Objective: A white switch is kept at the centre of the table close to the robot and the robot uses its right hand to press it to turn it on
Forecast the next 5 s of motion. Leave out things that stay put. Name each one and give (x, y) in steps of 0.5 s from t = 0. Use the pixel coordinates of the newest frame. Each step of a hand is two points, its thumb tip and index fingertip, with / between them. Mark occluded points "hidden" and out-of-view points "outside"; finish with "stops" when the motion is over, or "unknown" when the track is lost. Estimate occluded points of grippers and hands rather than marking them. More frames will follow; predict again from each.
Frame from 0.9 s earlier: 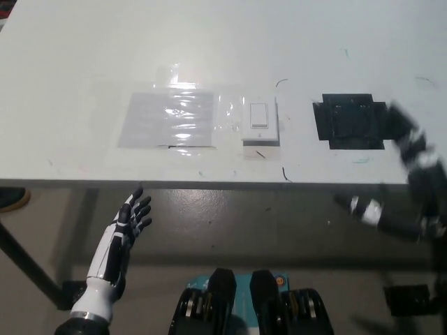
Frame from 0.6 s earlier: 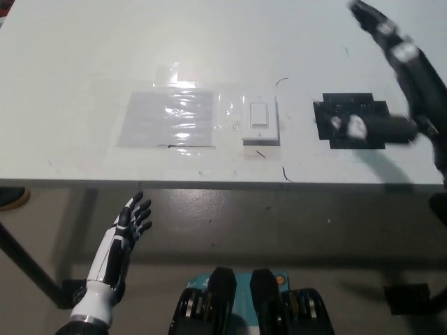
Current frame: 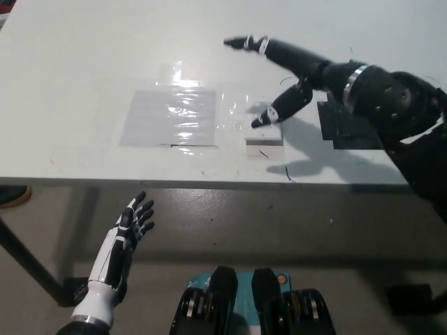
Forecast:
right hand: (252, 126)/(225, 43) (269, 161)/(237, 96) (270, 167)/(237, 105) (279, 174)/(247, 116) (278, 177)/(245, 121) (275, 167)/(240, 110) (286, 117)/(259, 41) (330, 140)/(322, 34) (334, 270)/(357, 180) (325, 280)/(362, 210) (326, 272)/(367, 208)

